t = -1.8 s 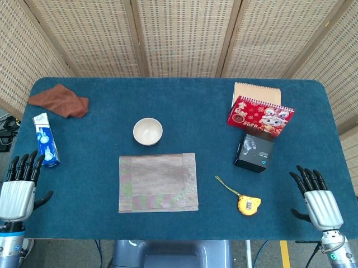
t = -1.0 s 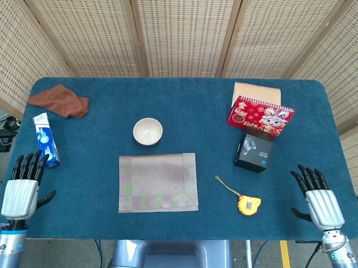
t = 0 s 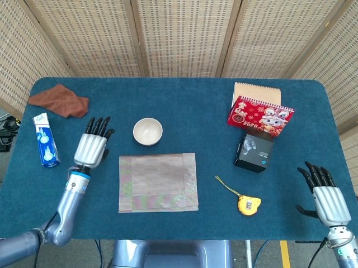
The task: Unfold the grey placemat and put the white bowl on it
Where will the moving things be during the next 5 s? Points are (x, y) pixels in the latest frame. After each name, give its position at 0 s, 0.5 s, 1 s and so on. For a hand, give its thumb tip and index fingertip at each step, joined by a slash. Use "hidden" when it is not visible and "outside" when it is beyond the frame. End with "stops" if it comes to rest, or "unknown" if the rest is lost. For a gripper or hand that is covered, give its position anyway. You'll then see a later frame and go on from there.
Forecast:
white bowl: (148, 132) (148, 132) (148, 131) (149, 131) (145, 132) (123, 131) (92, 129) (81, 135) (79, 143) (77, 148) (77, 148)
left robot hand: (108, 150)/(114, 130) (125, 145)/(132, 130) (139, 142)/(145, 132) (143, 141)/(148, 134) (136, 140)/(141, 132) (111, 136)/(116, 128) (81, 134)/(84, 127) (71, 142)/(74, 134) (69, 158)/(73, 142) (78, 175)/(84, 152) (104, 200)/(111, 184)
right robot hand: (296, 205)/(298, 168) (298, 203)/(302, 165) (300, 201)/(305, 163) (300, 200)/(305, 162) (298, 201)/(303, 163) (296, 203)/(299, 165) (293, 205)/(294, 167) (291, 206)/(291, 168) (289, 207)/(289, 170) stops

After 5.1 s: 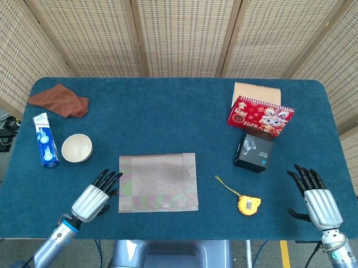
left robot hand: (110, 205)/(117, 191) (114, 212)/(124, 196) (118, 209)/(129, 194) (121, 208)/(132, 193) (124, 205)/(132, 195) (124, 203)/(129, 195) (123, 202)/(128, 195) (124, 201)/(128, 194) (122, 182)/(127, 173) (122, 151)/(127, 140) (123, 129)/(127, 117)
right robot hand: (288, 209)/(288, 171) (288, 209)/(288, 171) (288, 209)/(288, 171) (288, 209)/(288, 171) (288, 209)/(288, 171) (288, 209)/(288, 171) (288, 209)/(288, 171) (288, 210)/(288, 171) (289, 208)/(290, 170) (296, 203)/(299, 165) (301, 199)/(306, 161)

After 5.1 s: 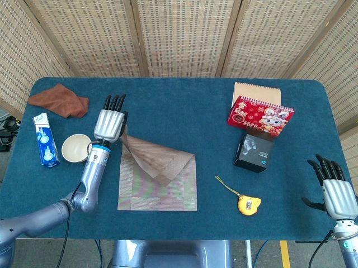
grey placemat: (156, 176) (156, 174) (155, 169) (157, 157) stops
left robot hand: (124, 126)/(126, 113) (115, 115)/(116, 104) (117, 114)/(118, 101) (113, 116)/(115, 98) (99, 133)/(101, 102) (63, 169)/(62, 136) (40, 195)/(35, 161) (36, 195)/(30, 160) stops
right robot hand: (302, 198)/(308, 160) (303, 197)/(309, 160) (304, 196)/(310, 159) (304, 196)/(309, 160) (299, 199)/(302, 162) (291, 204)/(291, 168) (281, 209)/(277, 174) (242, 212)/(229, 180) (208, 219)/(193, 190) (203, 215)/(189, 189) (198, 211)/(183, 186)

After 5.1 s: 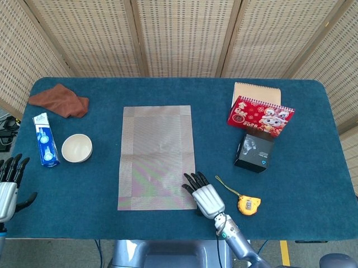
grey placemat: (157, 159) (157, 159) (157, 158) (157, 156) (157, 156) (157, 156) (158, 156) (163, 157) (178, 160) (202, 158) (217, 154)
left robot hand: (36, 193)/(29, 158) (38, 193)/(31, 158) (39, 193)/(32, 158) (40, 193)/(34, 159) (40, 193)/(35, 160) (41, 193)/(36, 160) (41, 192)/(36, 160) (41, 193)/(37, 160) stops
right robot hand: (197, 210)/(182, 185) (192, 210)/(179, 188) (187, 209)/(175, 188) (188, 204)/(181, 188) (193, 202)/(188, 192) (194, 201)/(190, 193) (196, 200)/(193, 193) (205, 196)/(202, 188) (226, 183)/(225, 175) (253, 162)/(254, 153) (269, 146)/(270, 138)

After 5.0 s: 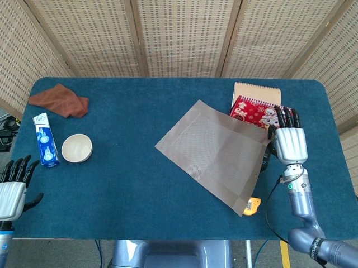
left robot hand: (43, 193)/(39, 161) (44, 193)/(40, 161) (50, 188)/(46, 156) (71, 168)/(73, 136) (106, 156)/(116, 125) (135, 150)/(148, 123) (149, 146)/(160, 123) (157, 146)/(167, 125) (164, 144)/(173, 128) (170, 144)/(176, 133) (170, 145)/(175, 136)
right robot hand: (269, 146)/(270, 138) (278, 159)/(283, 117) (290, 179)/(300, 141) (299, 190)/(312, 151) (298, 191)/(314, 151) (297, 191)/(313, 150) (300, 188)/(318, 148) (302, 187)/(320, 147) (302, 186)/(321, 146) (302, 187)/(319, 147) (300, 188)/(316, 148)

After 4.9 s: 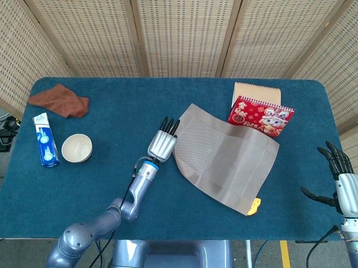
grey placemat: (223, 157) (214, 159) (196, 165) (180, 174) (176, 178) (170, 180) (166, 182) (164, 183) stops
left robot hand: (172, 145)/(177, 136) (162, 149)/(166, 139) (145, 165)/(150, 155) (131, 186)/(136, 177) (128, 198)/(134, 189) (123, 202)/(132, 190) (117, 204)/(133, 184) (95, 192)/(109, 165) (73, 177)/(79, 155) (66, 168)/(69, 155) (67, 164)/(70, 156)
right robot hand: (300, 188)/(318, 147) (297, 191)/(312, 151) (291, 195)/(304, 155) (285, 199)/(296, 160) (283, 201)/(292, 162) (282, 202)/(292, 163) (282, 202)/(292, 163) (281, 204)/(289, 165) (279, 206)/(286, 166) stops

